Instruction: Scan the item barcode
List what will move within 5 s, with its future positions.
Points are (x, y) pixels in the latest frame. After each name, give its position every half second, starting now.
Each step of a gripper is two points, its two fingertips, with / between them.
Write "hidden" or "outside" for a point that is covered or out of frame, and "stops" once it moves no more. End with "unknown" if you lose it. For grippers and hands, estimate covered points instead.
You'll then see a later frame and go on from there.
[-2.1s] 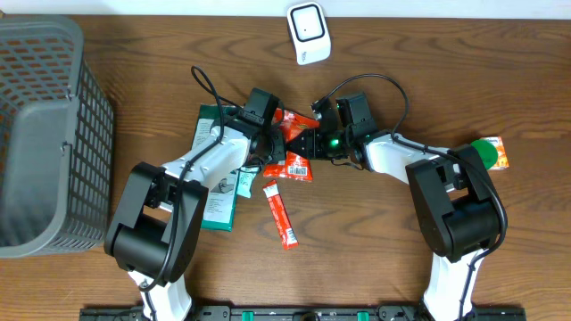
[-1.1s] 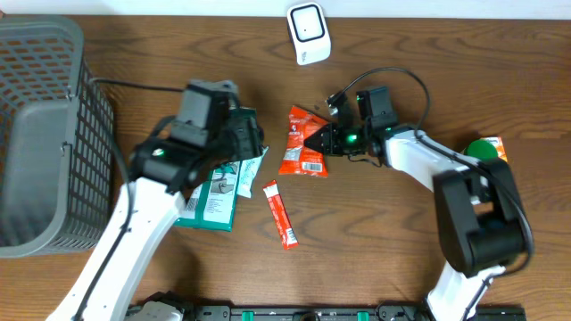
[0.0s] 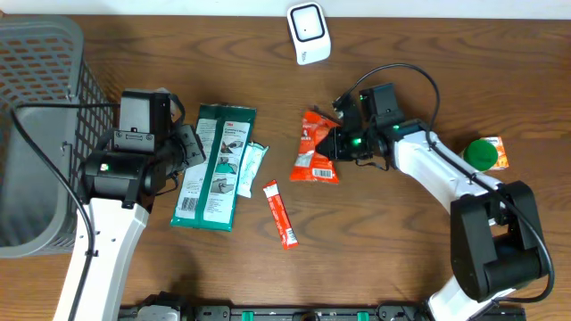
red snack bag: (319, 149) (332, 137) (347, 125) (345, 137) (337, 151) (335, 153) (336, 153) (336, 153) (337, 153) (337, 155) (350, 131)
robot's left gripper: (177, 147)/(195, 140) (161, 151)/(201, 136) stops
robot's right gripper: (318, 149)/(318, 149) (322, 125)/(322, 125) (343, 114)/(343, 114) (338, 121)/(338, 121) (340, 149)/(350, 149) (353, 134)/(376, 143) (336, 144)/(358, 151) (329, 146)/(347, 151) (331, 148)/(339, 150) (334, 152)/(334, 152) (344, 117)/(344, 117)

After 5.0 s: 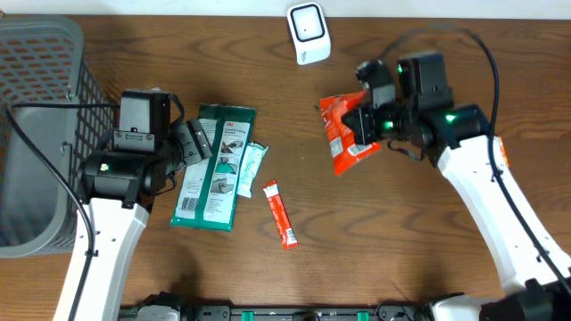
red snack bag: (350, 131) (350, 142) (351, 153) (352, 157) (352, 157) (352, 157) (352, 157) (352, 157) (354, 158) (356, 160) (348, 146)
robot's left gripper: (160, 151)/(200, 136) (160, 151)/(200, 136) (160, 151)/(200, 136) (160, 151)/(200, 136) (162, 129)/(202, 113) (271, 131)/(305, 134) (321, 156)/(349, 164) (331, 156)/(357, 165) (334, 155)/(361, 163) (342, 160)/(357, 162) (348, 160)/(351, 160)
robot's right gripper: (344, 117)/(344, 117) (340, 114)/(340, 114) (345, 134)/(345, 134) (355, 139)/(379, 143) (387, 135)/(415, 143) (441, 102)/(481, 119) (465, 113)/(504, 134) stops

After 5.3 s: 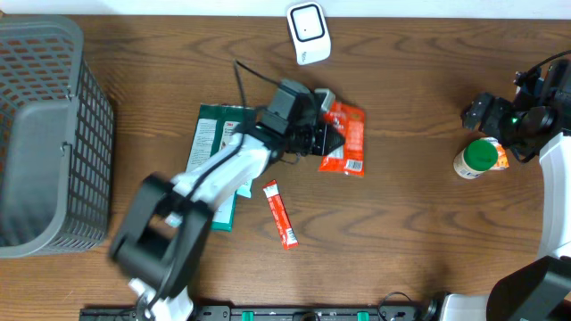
red snack bag: (344, 138) (327, 82) (314, 37) hidden hidden (323, 12) (329, 17) (334, 21) (334, 19) hidden hidden
robot's left gripper: (339, 139)/(343, 139) (315, 121)/(320, 122) (306, 25)/(311, 28) outside (319, 4)/(320, 9) (316, 17)/(317, 22) (324, 30)/(326, 35) (325, 30)/(327, 35) (323, 27)/(325, 31) outside/(323, 3) (332, 56)/(338, 57)

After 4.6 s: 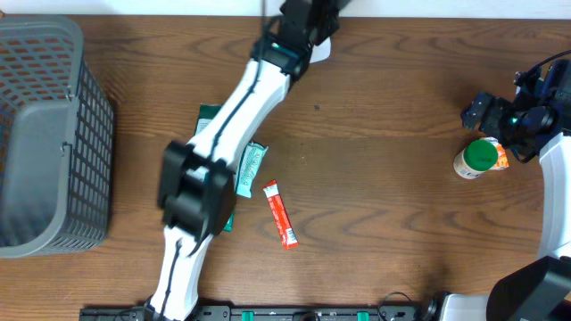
red snack bag: hidden (365, 120) (390, 142) (419, 171) (416, 170) (416, 170) (416, 170) (416, 170) (416, 170) (422, 172) (433, 173)
robot's left gripper: outside (344, 80)/(349, 81) (405, 137)/(410, 137) (416, 152)/(443, 153) (360, 120)/(392, 121) (206, 101)/(240, 92) (167, 100)/(207, 86) stops
robot's right gripper: (465, 113)/(504, 134) (465, 113)/(504, 134) (465, 113)/(504, 134) (465, 113)/(504, 134) (465, 113)/(504, 134) (465, 113)/(504, 134) (467, 106)/(506, 127) (445, 125)/(445, 125) (368, 154)/(368, 154) (385, 163)/(385, 163) (413, 180)/(413, 180)

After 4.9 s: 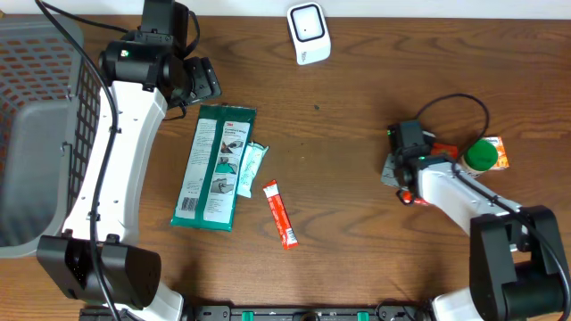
red snack bag: (426, 173) (457, 171) (461, 169) (466, 167) stops
thin red stick sachet: (280, 214) (280, 214) (280, 214) (280, 214) (282, 213) (287, 211) (304, 197) (325, 180) (326, 180) (319, 181) (316, 180)
white jar with green lid: (476, 159) (488, 157) (496, 156) (503, 155) (508, 154) stops
small orange pack: (494, 153) (500, 151) (505, 148) (511, 146) stops
robot's right gripper: (406, 177)/(406, 177) (430, 183)/(430, 183) (447, 171)/(447, 171) (399, 134)/(415, 137) (278, 188)/(301, 178) (269, 215)/(281, 208) (297, 192)/(303, 190) (328, 167)/(348, 164) (347, 178)/(347, 178) (323, 198)/(326, 198) (281, 186)/(290, 185)

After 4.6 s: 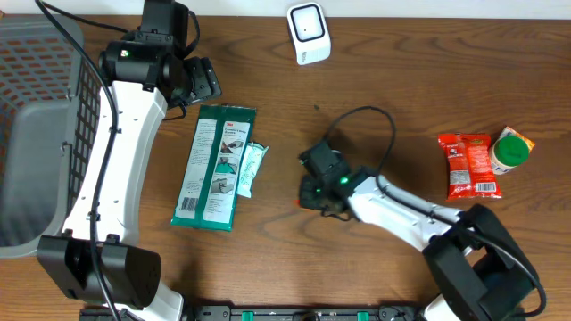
thin red stick sachet: (318, 181) (316, 179) (314, 178) (313, 179) (315, 185) (316, 191) (317, 193) (317, 191) (331, 181) (345, 170) (345, 170)
robot's right gripper: (309, 198)/(312, 198) (283, 171)/(293, 170) (310, 148)/(313, 148) (324, 163)/(327, 163) (350, 194)/(359, 194) (327, 173)/(341, 166) (310, 198)/(327, 180) (318, 201)/(329, 190) (334, 187)/(342, 181) (344, 178)/(361, 172) (353, 172)/(372, 166)

